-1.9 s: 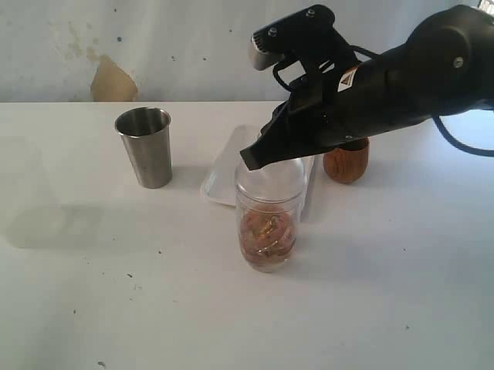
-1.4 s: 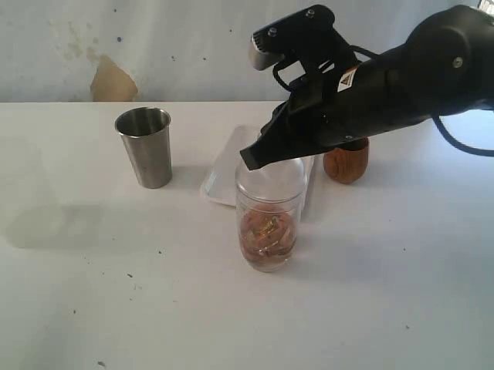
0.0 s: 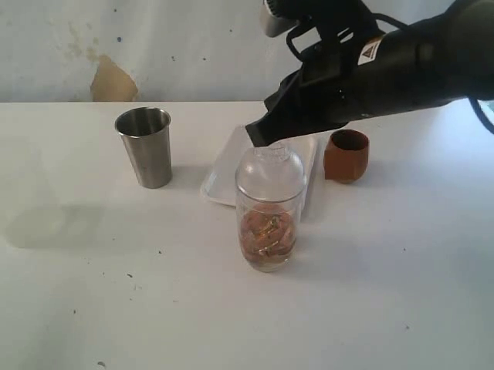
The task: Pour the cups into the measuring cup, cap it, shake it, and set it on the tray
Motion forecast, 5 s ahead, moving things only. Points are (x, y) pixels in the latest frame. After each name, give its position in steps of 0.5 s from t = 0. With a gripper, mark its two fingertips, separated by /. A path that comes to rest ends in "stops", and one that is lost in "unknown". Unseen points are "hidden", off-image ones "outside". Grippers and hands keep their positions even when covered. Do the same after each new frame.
robot's right gripper: (271, 108)/(271, 108) (270, 125)/(270, 125) (269, 138)/(269, 138) (269, 132)/(269, 132) (268, 130)/(268, 130) (246, 85)/(316, 44) (240, 95)/(316, 47) (246, 116)/(322, 67) (255, 186)/(329, 129) (257, 234)/(327, 183) (256, 236)/(323, 201)

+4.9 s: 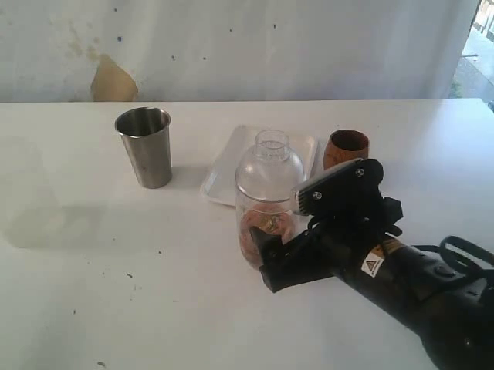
clear lidded shaker: (269, 202) (269, 202) (269, 202) (269, 202) (269, 202) (269, 202) (262, 195) (243, 179) (224, 162) (219, 158) (202, 163)
robot's right gripper: (256, 235)/(324, 198) (254, 238)/(320, 207) (234, 230)/(298, 197) (233, 227)/(298, 198) (225, 217)/(290, 190) (225, 224)/(288, 197) (224, 215)/(289, 201) (233, 215)/(288, 198) (185, 185)/(244, 156) (180, 187)/(238, 156) (173, 191)/(232, 155)

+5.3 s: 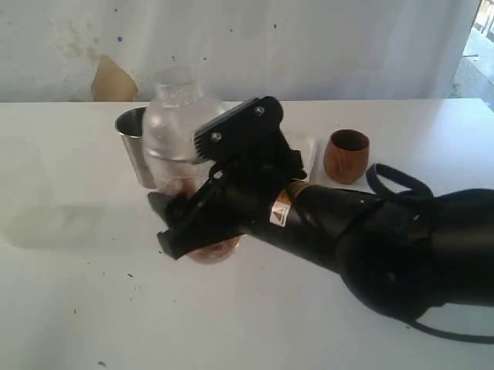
clear lidded shaker: (192, 166) (144, 150) (95, 133) (79, 118) (98, 104) (91, 91) (88, 73) (91, 46) (86, 83) (87, 67) (103, 47)
robot's right gripper: (163, 195)/(224, 158) (114, 170)/(181, 141) (57, 168)/(123, 131) (55, 144)/(105, 97) (100, 117)/(150, 80) (96, 119)/(141, 78) (28, 113)/(79, 69) (83, 64)/(129, 17) (86, 109)/(118, 60) (7, 18)/outside (39, 7)/outside

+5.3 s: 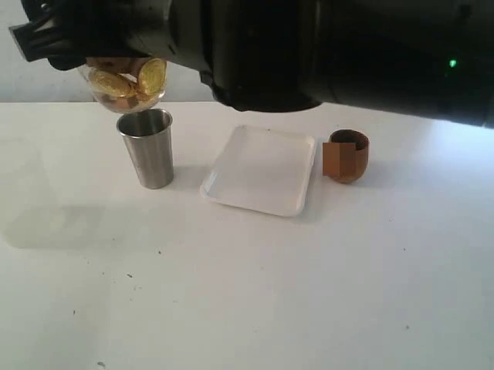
clear lidded shaker: (112, 35) (124, 35) (135, 40) (137, 39) (155, 32) (196, 15) (219, 11) (245, 36) (220, 104) (179, 137) (176, 137)
translucent plastic cup: (23, 193) (23, 193) (23, 193) (23, 200) (50, 214) (118, 239) (134, 244) stops
robot's left gripper: outside outside outside/(8, 138) (6, 171)/(42, 182) (72, 215)/(76, 217) (134, 232)/(158, 262) (127, 148)/(165, 208) (109, 124)/(110, 125) outside outside outside
robot's right gripper: (53, 18)/outside (70, 14)/outside (79, 31)/(162, 4) (81, 33)/(163, 2) (105, 30)/outside outside outside (192, 9)/outside (218, 143)/(256, 83) (189, 171)/(198, 106) (187, 162)/(188, 99)

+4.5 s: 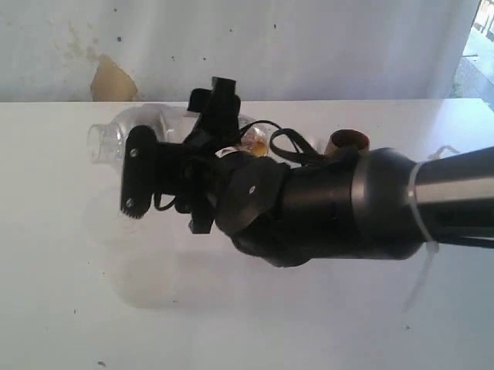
clear lidded shaker: (179, 137) (176, 137) (190, 131) (201, 142) (192, 136) (193, 130) (195, 124) (194, 121) (187, 119) (184, 113) (182, 107)
robot's right gripper: (189, 171)/(198, 106) (187, 162)/(188, 99) (202, 155)/(201, 94) (213, 160)/(205, 101) (208, 149)/(195, 91) (214, 138)/(197, 82) (210, 134)/(190, 79) (202, 129)/(175, 77) (202, 126)/(173, 76) (193, 116)/(158, 71) (194, 109)/(160, 66)

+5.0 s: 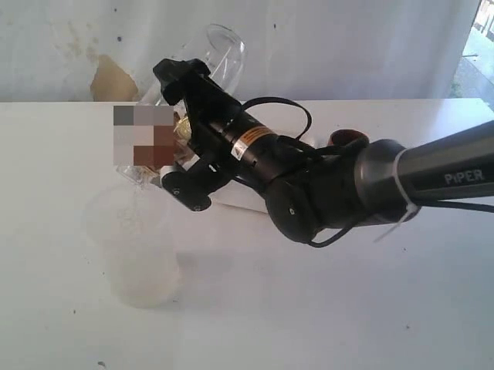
clear lidded shaker: (182, 107) (177, 107) (170, 108) (168, 106) (168, 103) (168, 103) (160, 107) (150, 113) (144, 106) (131, 99) (127, 105)
robot's right gripper: (194, 109)/(160, 66) (186, 109)/(149, 69) (182, 110)/(144, 71) (180, 105)/(142, 66) (180, 102)/(142, 64) (180, 102)/(142, 64) (168, 107)/(125, 73) (163, 109)/(118, 80) (156, 99)/(108, 77) (143, 93)/(92, 77) (135, 97)/(83, 86)

